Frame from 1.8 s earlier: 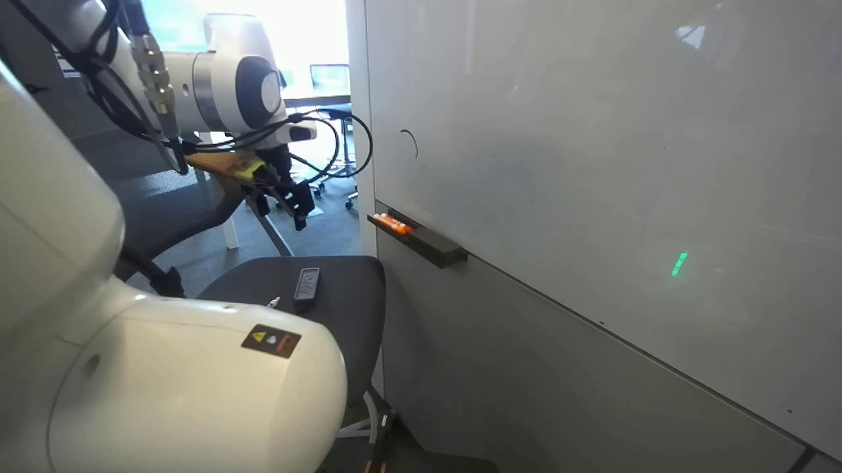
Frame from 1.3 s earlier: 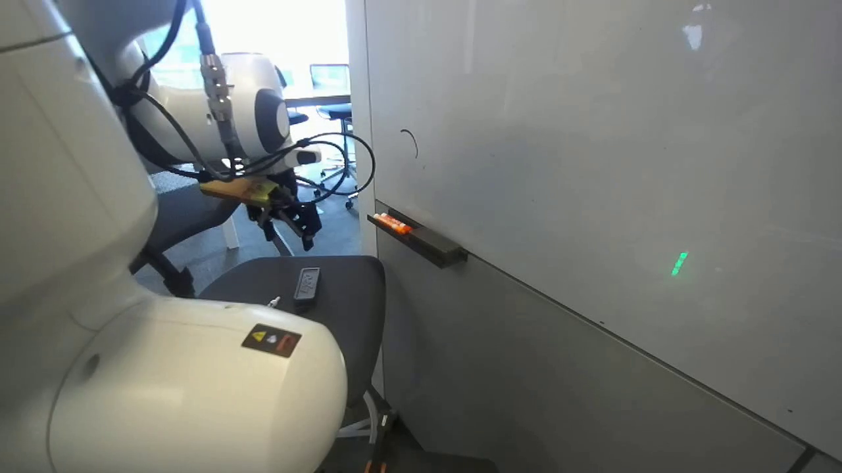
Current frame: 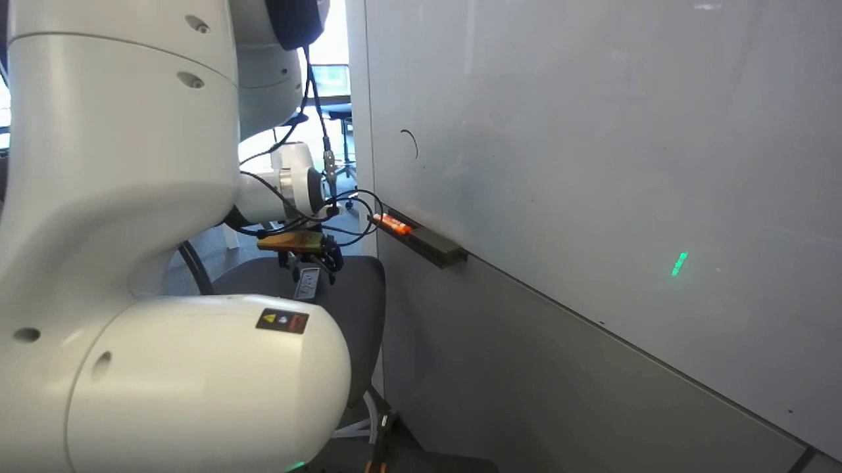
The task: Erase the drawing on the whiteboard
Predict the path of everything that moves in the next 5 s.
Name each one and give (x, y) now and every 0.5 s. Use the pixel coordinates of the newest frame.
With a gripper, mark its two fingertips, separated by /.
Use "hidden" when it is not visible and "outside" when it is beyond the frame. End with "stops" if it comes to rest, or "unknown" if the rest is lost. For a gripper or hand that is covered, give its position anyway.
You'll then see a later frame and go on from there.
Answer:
black whiteboard eraser: (307, 286) (307, 286) (307, 286) (312, 275) (323, 250) (335, 225) (359, 174) (384, 140) (399, 127) (409, 132) (412, 150)
gripper: (332, 282)/(299, 281) (335, 282)/(302, 282) (330, 282)/(297, 282) (323, 293)/(299, 293) (324, 277)/(304, 279) (346, 231)/(327, 233) (369, 174)/(351, 178) (398, 142)/(381, 143) (405, 129)/(389, 126) (416, 138)/(401, 130) (422, 165)/(410, 154)

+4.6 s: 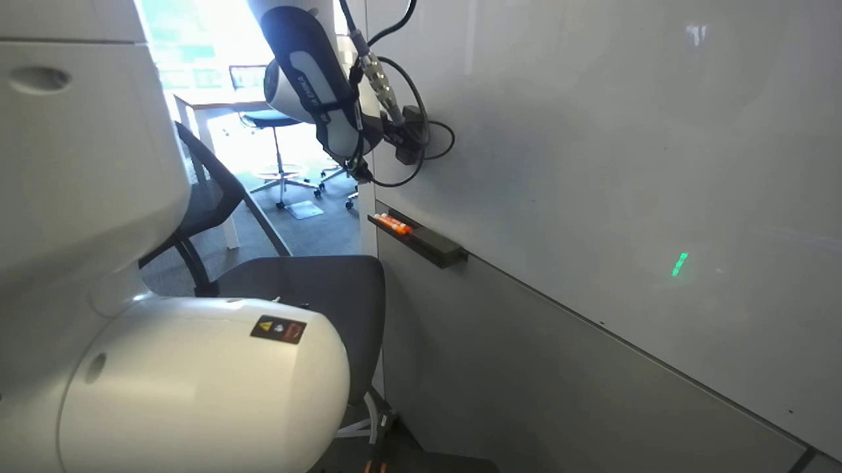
black whiteboard eraser: (410, 135) (413, 154) (392, 122) (389, 128) (401, 137) (402, 137) (402, 138) (402, 138) (401, 134) (400, 130) (412, 142)
gripper: (418, 144)/(404, 135) (421, 165)/(408, 154) (399, 132)/(385, 121) (397, 135)/(383, 125) (409, 145)/(396, 134) (420, 162)/(407, 151) (419, 161)/(406, 150) (408, 144)/(395, 135) (402, 136)/(388, 127) (407, 138)/(393, 129) (425, 155)/(412, 143)

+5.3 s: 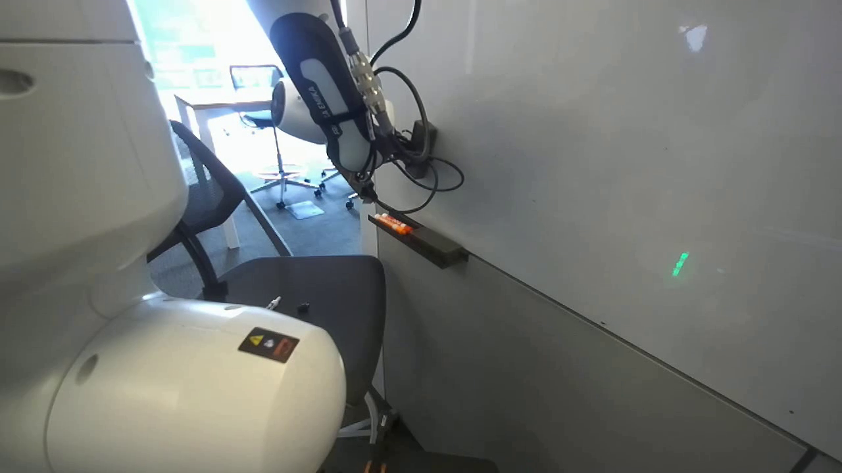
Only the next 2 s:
black whiteboard eraser: (421, 150) (412, 151) (394, 145) (385, 153) hidden
gripper: (428, 160)/(415, 149) (420, 160)/(407, 150) (397, 152)/(383, 145) (393, 160)/(381, 150) (369, 188)/(357, 174)

